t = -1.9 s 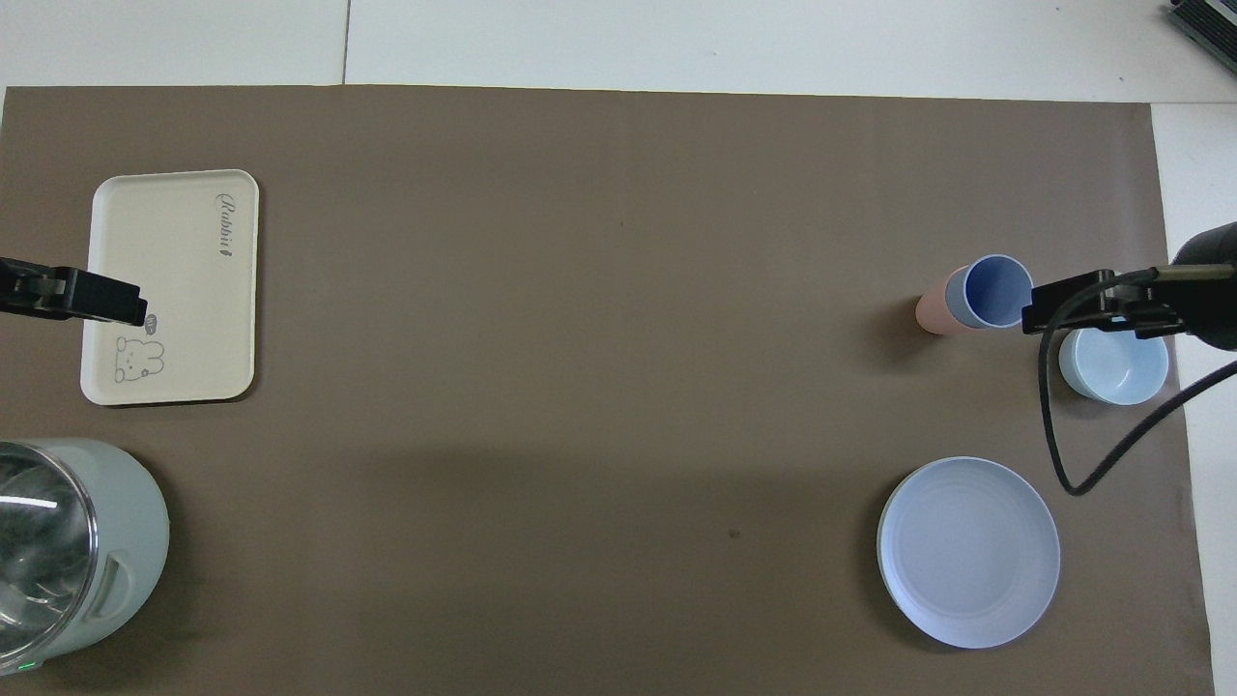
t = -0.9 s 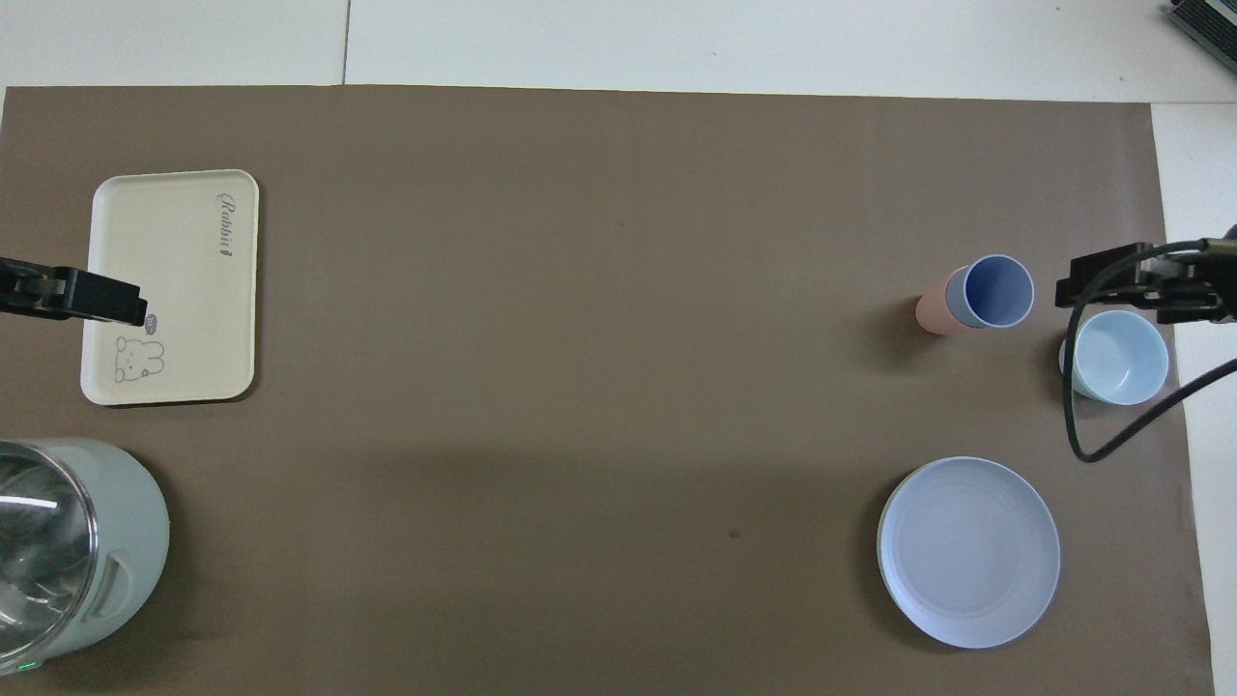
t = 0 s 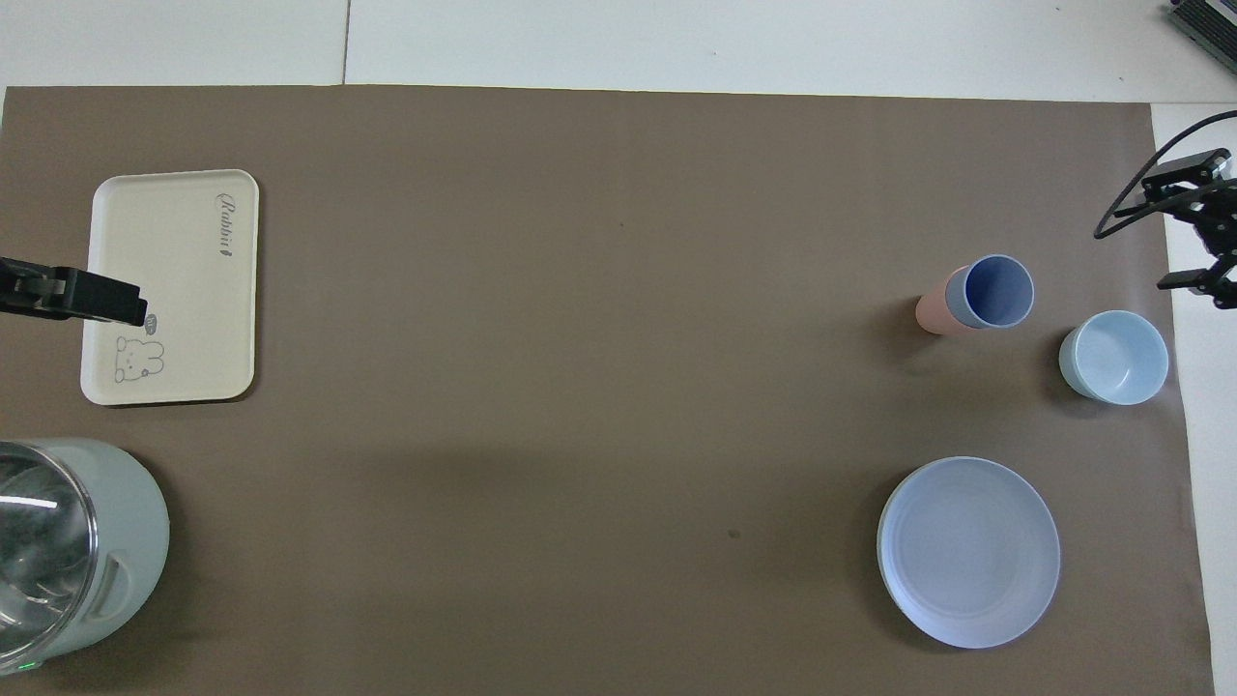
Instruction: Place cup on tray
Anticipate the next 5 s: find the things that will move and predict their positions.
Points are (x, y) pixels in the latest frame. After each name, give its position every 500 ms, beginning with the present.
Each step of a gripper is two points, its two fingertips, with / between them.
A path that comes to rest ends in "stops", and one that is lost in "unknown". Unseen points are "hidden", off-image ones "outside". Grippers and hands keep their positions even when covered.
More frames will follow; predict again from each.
blue cup: (980, 296) (980, 296) (980, 296) (980, 296) (975, 295) (970, 292) (955, 284) (901, 272) (770, 267) (615, 281) (533, 307)
pink cup: (961, 302) (961, 302) (961, 302) (961, 302) (956, 301) (951, 299) (941, 293) (896, 279) (778, 273) (636, 287) (561, 314)
robot's right gripper: (1164, 277)/(1124, 211) (1109, 297)/(1082, 233) (1039, 303)/(1023, 240) (992, 309)/(981, 247) (959, 330)/(948, 268) (944, 334)/(935, 272) (912, 327)/(907, 272) (885, 322)/(877, 266) (748, 315)/(741, 253) (626, 331)/(622, 264) (560, 352)/(557, 277)

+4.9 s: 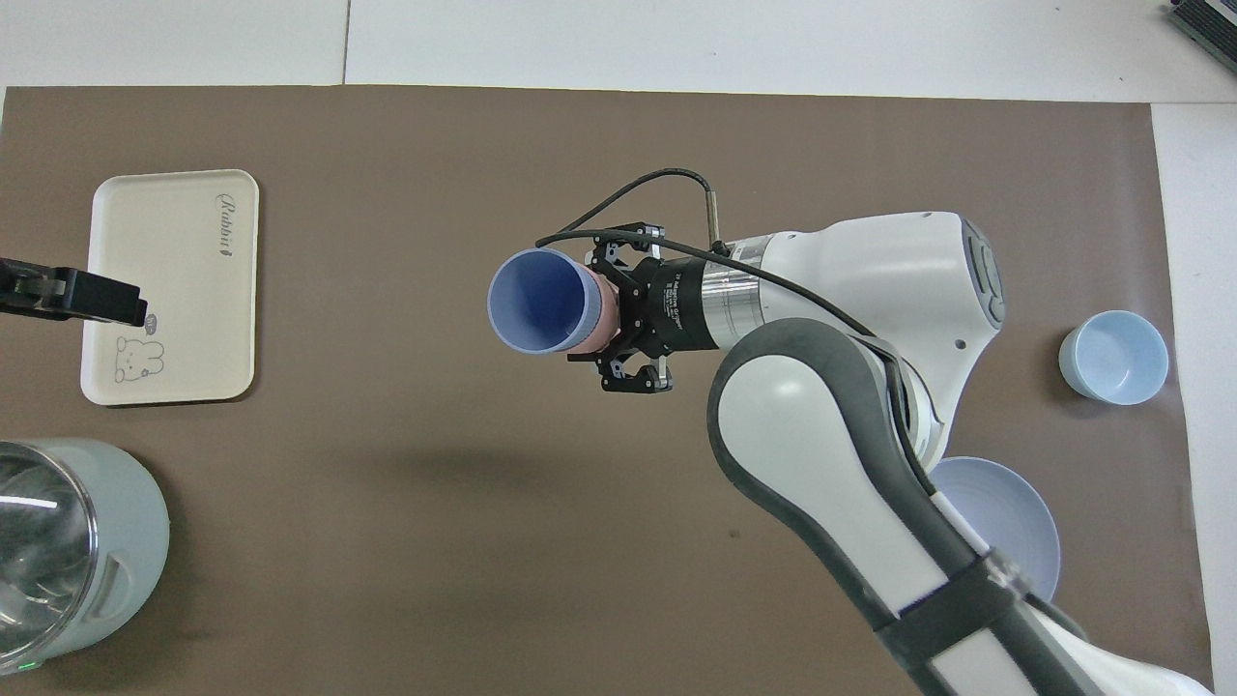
blue cup: (547, 304) (496, 317) (496, 316) (497, 315) (501, 309) (486, 301) (291, 255) (139, 267) (121, 283) (134, 293) (137, 288)
pink cup: (574, 309) (529, 324) (529, 323) (530, 323) (532, 319) (537, 314) (624, 269) (765, 259) (856, 277) (919, 298) (926, 311)
robot's left gripper: (135, 312)/(25, 302) (225, 303)/(133, 332) (413, 274)/(338, 332) (506, 301)/(449, 344) (482, 326)/(467, 337) (444, 326)/(440, 329) (262, 274)/(257, 277) (69, 289)/(65, 291) (73, 283)/(70, 284) (105, 304)/(101, 306) (108, 284)/(51, 297)
robot's right gripper: (573, 351)/(568, 278) (528, 369)/(523, 292) (527, 366)/(524, 289) (528, 366)/(524, 289) (530, 363)/(527, 286) (532, 360)/(529, 283) (605, 314)/(610, 240) (747, 301)/(752, 237) (847, 316)/(849, 258) (888, 333)/(890, 277) (892, 344)/(894, 289)

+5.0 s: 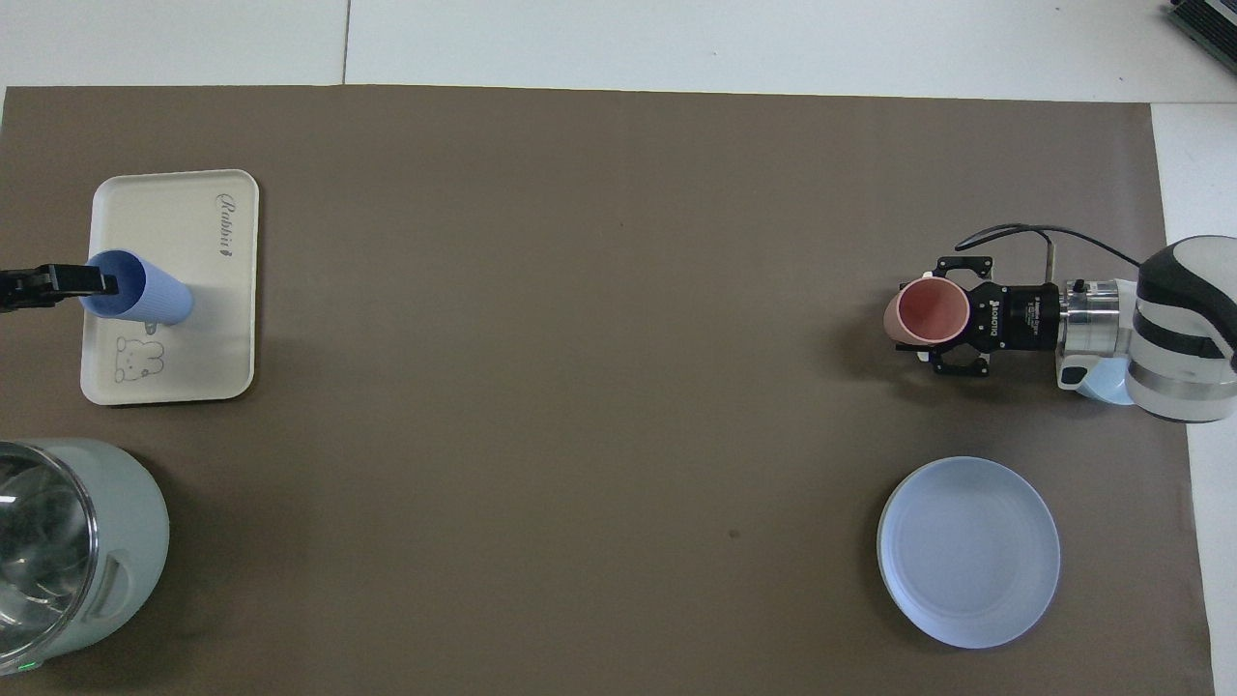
robot's left gripper: (108, 284)/(50, 296) (107, 275)/(12, 261) (170, 316)/(67, 309) (161, 321)/(60, 320) (168, 325)/(66, 322) (152, 346)/(47, 344) (144, 363)/(36, 354) (158, 364)/(51, 354) (144, 363)/(37, 355) stops
robot's right gripper: (892, 344)/(894, 289) (892, 347)/(893, 292) (898, 349)/(899, 294) (915, 361)/(912, 293) (939, 358)/(935, 290) (992, 352)/(979, 286) (1039, 337)/(990, 281) (1010, 326)/(931, 292) (1019, 314)/(929, 298) (1119, 303)/(1014, 282) (1140, 296)/(1031, 276)

